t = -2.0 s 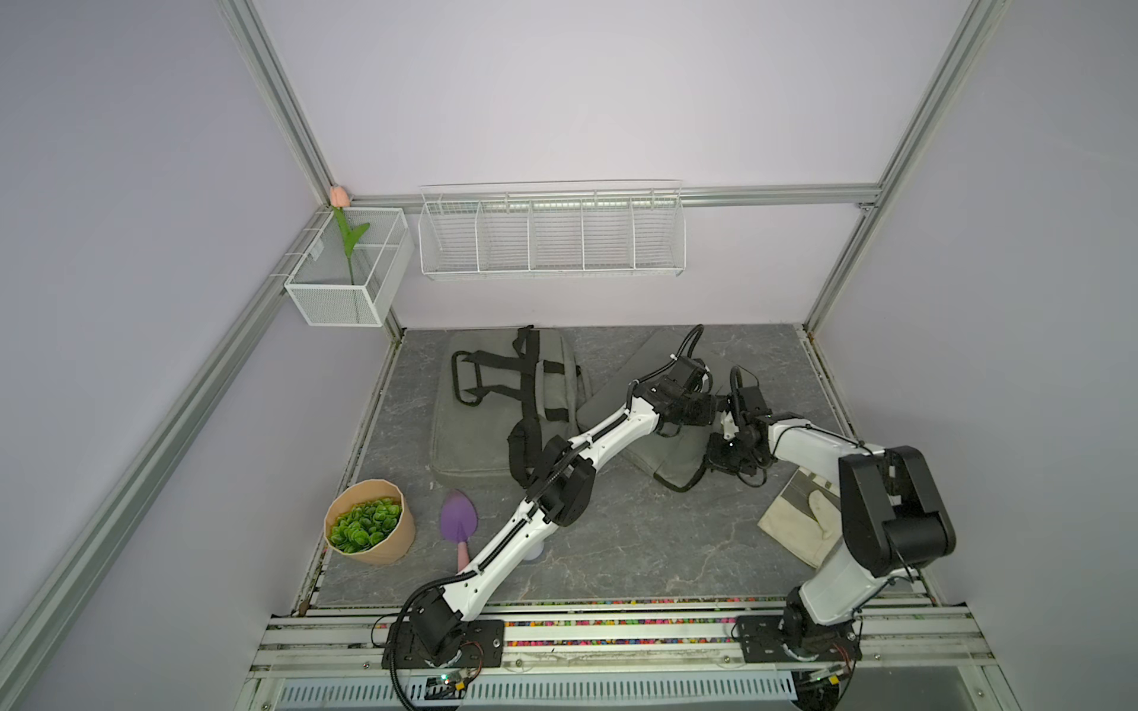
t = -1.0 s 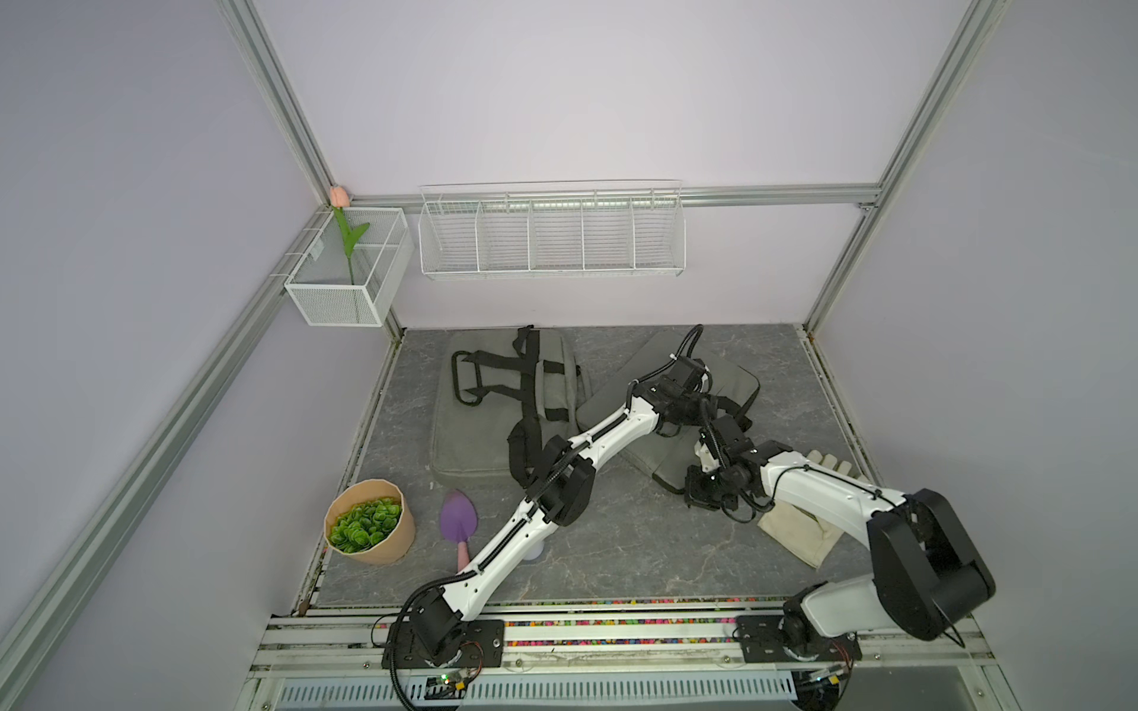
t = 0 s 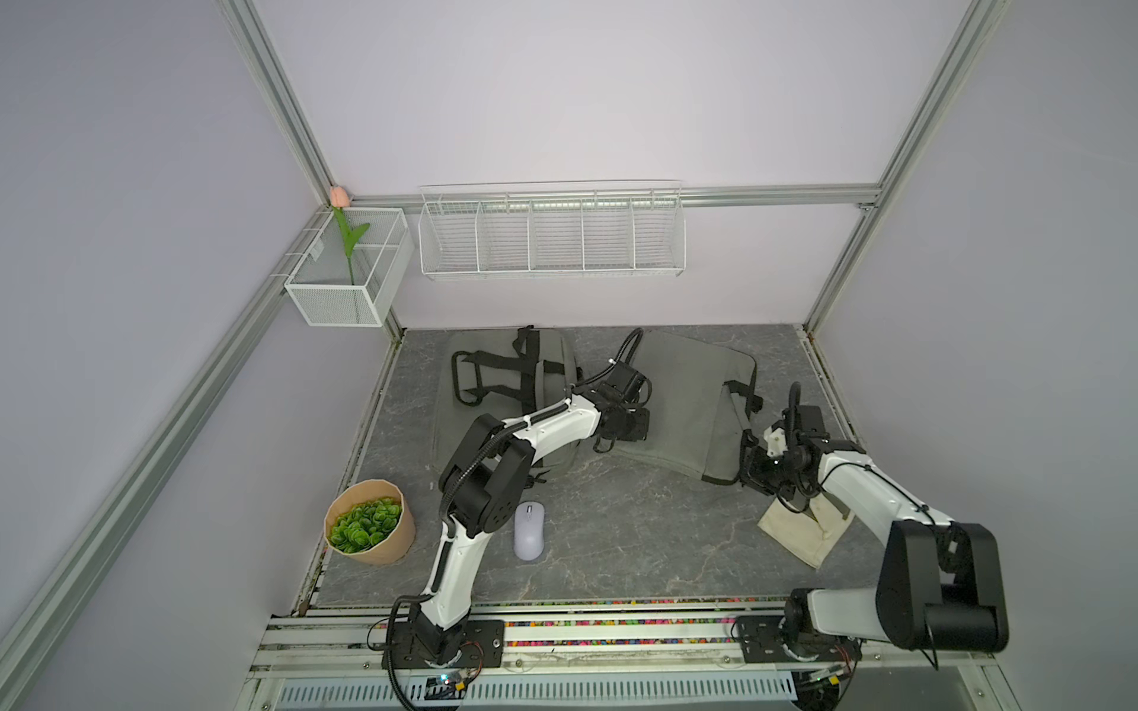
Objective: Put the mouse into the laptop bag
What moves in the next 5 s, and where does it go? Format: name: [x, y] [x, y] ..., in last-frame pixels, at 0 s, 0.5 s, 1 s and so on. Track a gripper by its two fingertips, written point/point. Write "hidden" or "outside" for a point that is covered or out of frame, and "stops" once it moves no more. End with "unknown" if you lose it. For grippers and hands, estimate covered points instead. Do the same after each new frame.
robot's left gripper: [639, 431]/[639, 431] [638, 437]/[639, 437] [640, 442]/[640, 442] [649, 456]/[649, 456] [717, 389]/[717, 389] [721, 422]/[721, 422] [722, 429]/[722, 429] [723, 428]/[723, 428] [718, 421]/[718, 421] [713, 434]/[713, 434] [669, 479]/[684, 484]
robot's right gripper: [742, 480]/[744, 480] [719, 497]/[720, 497] [719, 493]/[720, 493] [728, 452]/[729, 452] [739, 442]/[740, 443] [739, 447]/[740, 448] [728, 488]/[729, 488] [701, 485]/[702, 486] [679, 474]/[695, 481] [715, 454]/[737, 464] [704, 464]/[725, 479]

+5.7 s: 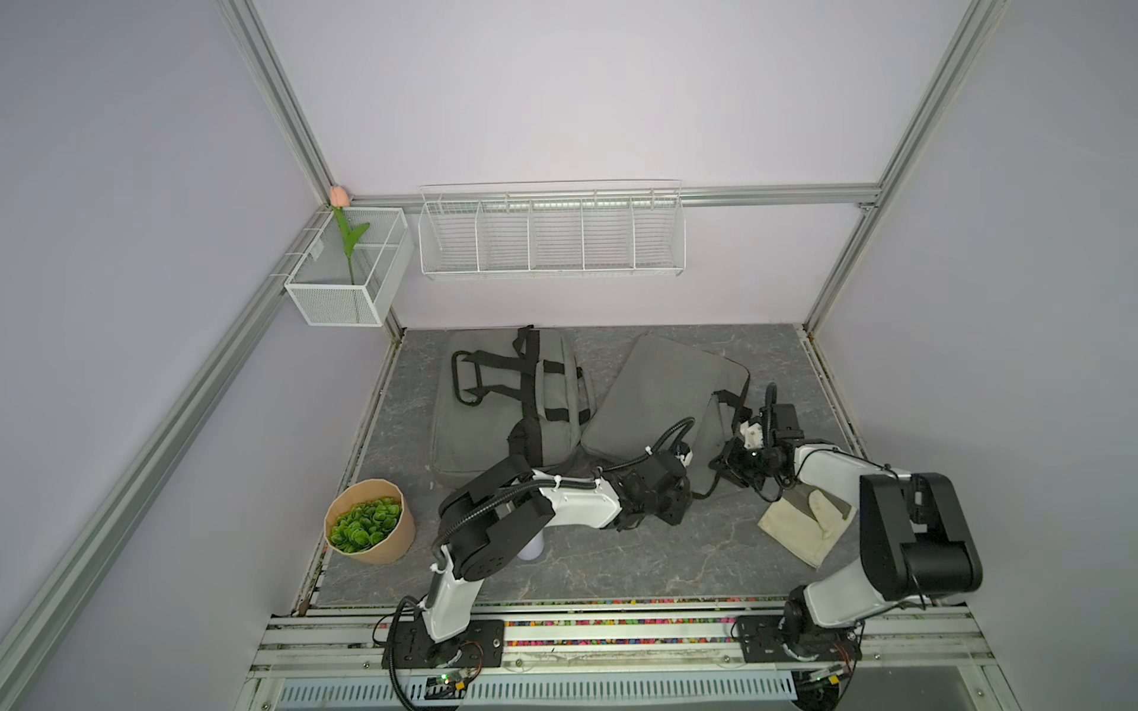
plain grey laptop bag: [665, 405] [665, 403] [665, 403] [667, 403] [671, 401] [676, 399] [681, 396] [691, 392] stops
robot's left gripper: [670, 490]/[690, 501] [686, 491]/[686, 491] [678, 496]/[680, 498] [684, 486]/[705, 506] [680, 479]/[680, 479] [665, 480]/[665, 480] [661, 478]/[661, 478] [639, 466]/[653, 470] [587, 424]/[606, 425] [501, 428]/[517, 420] [498, 448]/[510, 439]
robot's right gripper: [710, 465]/[717, 471] [715, 462]/[718, 465] [719, 460]/[721, 462] [721, 459]/[722, 460] [720, 453]/[722, 454] [717, 453]/[718, 455] [723, 454]/[724, 455] [746, 431]/[750, 434] [726, 409]/[747, 416] [606, 466]/[617, 460] [546, 490]/[558, 476]

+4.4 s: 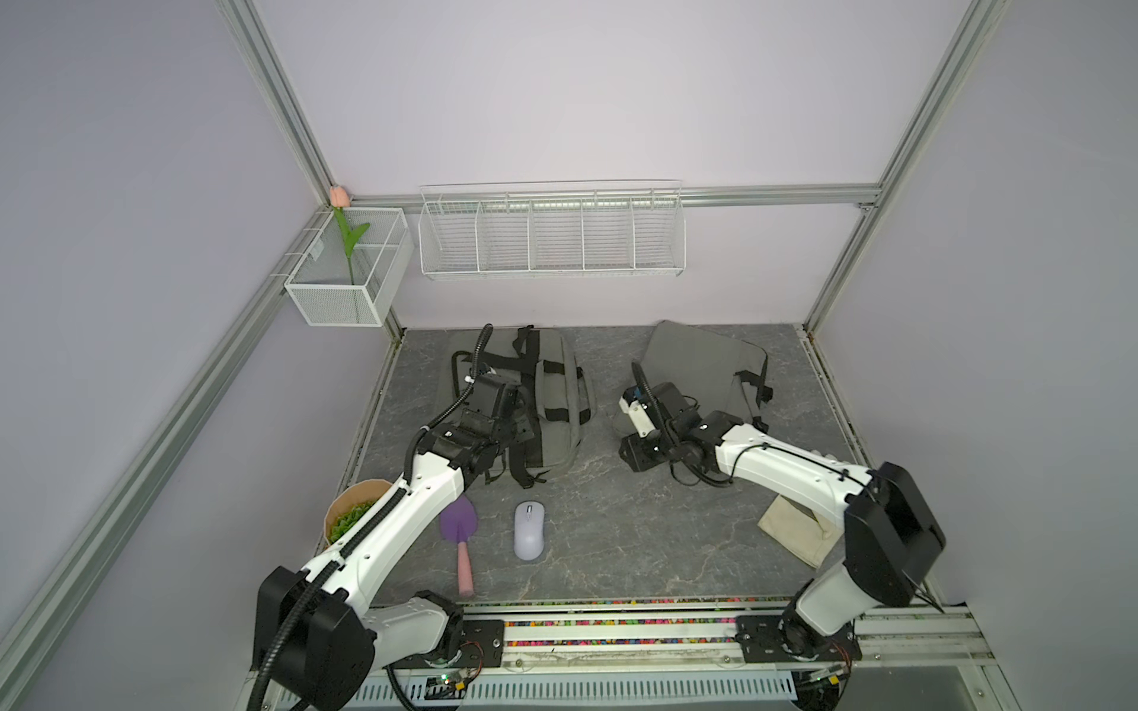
grey laptop bag with black handles: [507, 403] [507, 401] [507, 395] [507, 395] [505, 395] [505, 393] [507, 393] [514, 402] [528, 396] [546, 393] [544, 393]
robot's left gripper: [505, 423]/[524, 415] [498, 451]/[510, 443] [500, 444]/[511, 435] [500, 445]/[511, 436] [500, 445]/[511, 436] [502, 448]/[512, 439] [532, 449]/[544, 443] [524, 497]/[536, 491] [497, 477]/[509, 470] [481, 461]/[491, 453] [520, 430]/[531, 423]
robot's right gripper: [621, 453]/[638, 446] [554, 490]/[566, 478] [536, 476]/[550, 460] [536, 475]/[547, 463] [546, 472]/[546, 471] [584, 443]/[585, 442] [589, 443]/[590, 443] [587, 459]/[588, 459] [592, 464]/[593, 463] [586, 474]/[586, 473] [557, 475]/[558, 475]

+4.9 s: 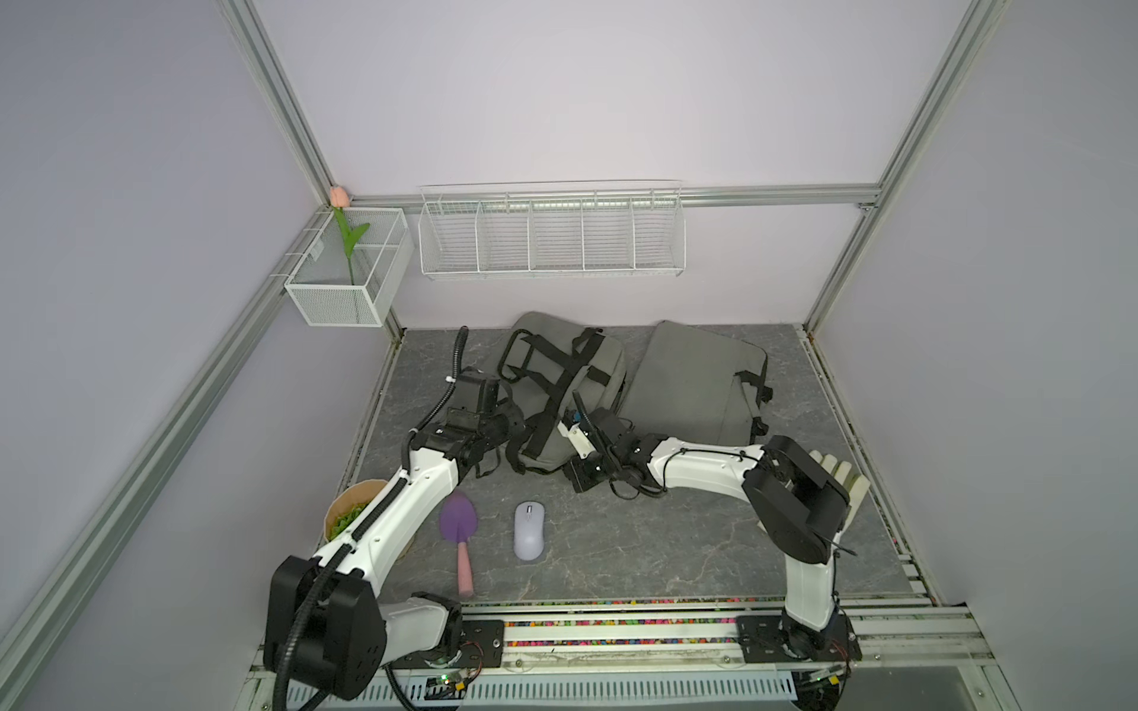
grey laptop bag with black handles: [546, 393] [539, 393] [536, 394] [535, 395] [535, 395] [533, 396] [530, 398] stops
robot's left gripper: [509, 421]/[520, 414] [540, 457]/[548, 452] [531, 461]/[538, 456] [527, 465]/[538, 457] [524, 470]/[534, 462] [523, 471]/[532, 464] [508, 475]/[517, 468] [500, 453]/[522, 441] [522, 458]/[537, 450] [530, 465]/[533, 463] [532, 463]/[535, 462]
robot's right gripper: [564, 474]/[565, 473] [571, 466]/[572, 465] [601, 438]/[603, 438] [567, 485]/[583, 473] [558, 476]/[571, 466] [563, 474]/[564, 473] [601, 439]/[602, 439] [599, 418]/[600, 418] [583, 432]/[584, 432] [616, 406]/[617, 406] [625, 385]/[626, 385]

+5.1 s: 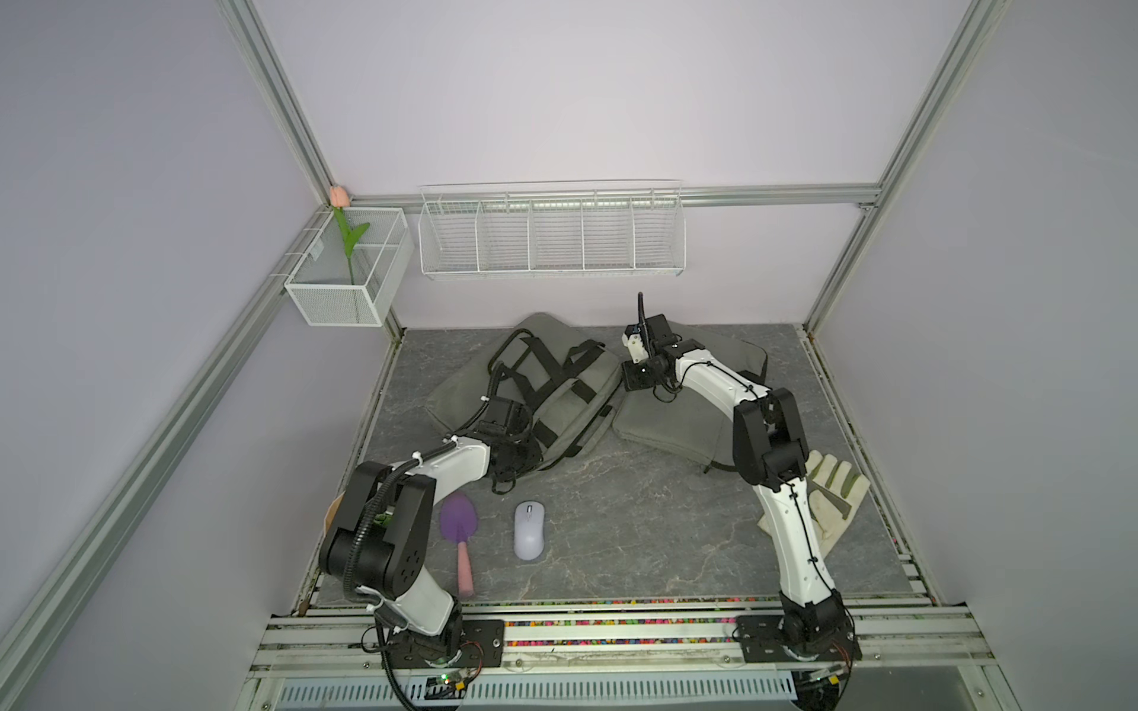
robot's left gripper: [533, 464]/[536, 462] [544, 443]/[548, 440] [519, 428]/[545, 418] [503, 457]/[538, 445] [504, 462]/[540, 450] [506, 464]/[542, 452] [508, 457]/[552, 451] [512, 435]/[545, 438] [537, 437]/[537, 437] [539, 429]/[539, 429] [548, 426]/[548, 426]
robot's right gripper: [628, 380]/[629, 379] [628, 379]/[643, 378] [579, 432]/[600, 427] [560, 444]/[581, 442] [561, 441]/[581, 442] [561, 434]/[563, 434] [554, 415]/[555, 415] [553, 413]/[554, 413] [562, 411]/[573, 418] [572, 489]/[604, 479] [511, 551]/[547, 517]

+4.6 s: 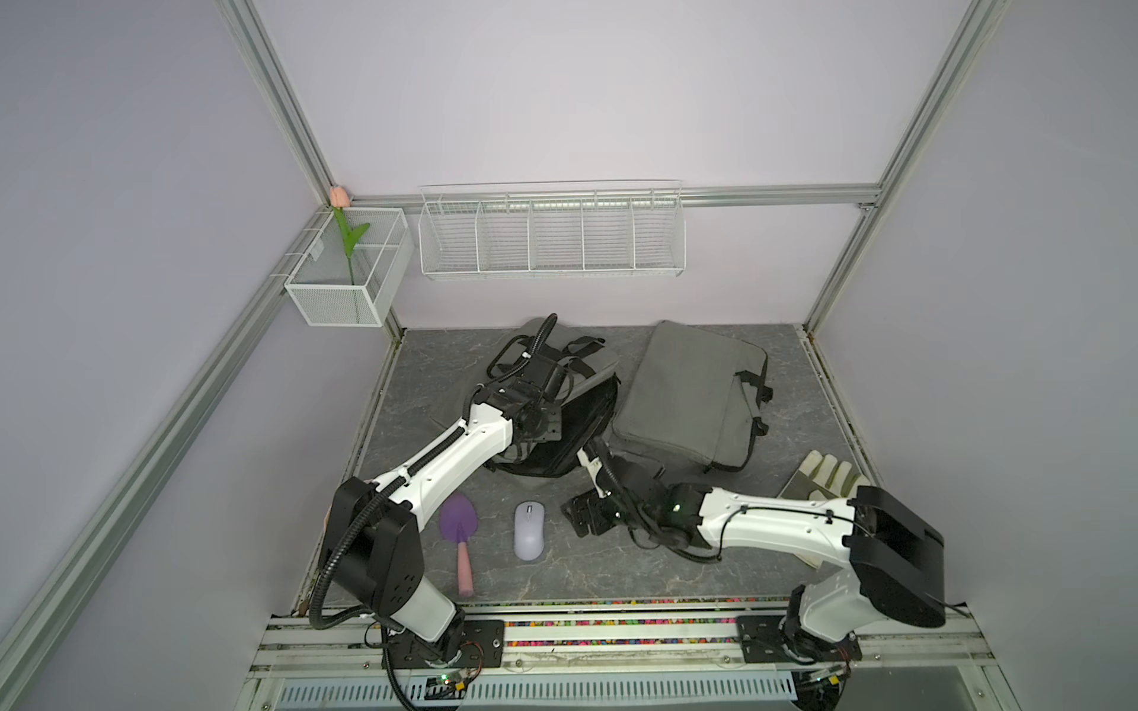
lavender computer mouse: [528, 530] [528, 530] [528, 530] [528, 530] [528, 530] hidden hidden hidden hidden hidden [581, 487]
robot's right gripper: [562, 509]/[596, 492] [504, 554]/[540, 520] [513, 560]/[551, 529] [520, 540]/[546, 524] [542, 541]/[563, 528] [528, 547]/[565, 518] [521, 531]/[558, 513] [532, 514]/[573, 505] [553, 507]/[582, 499] [560, 514]/[584, 503] [585, 521]/[610, 509]

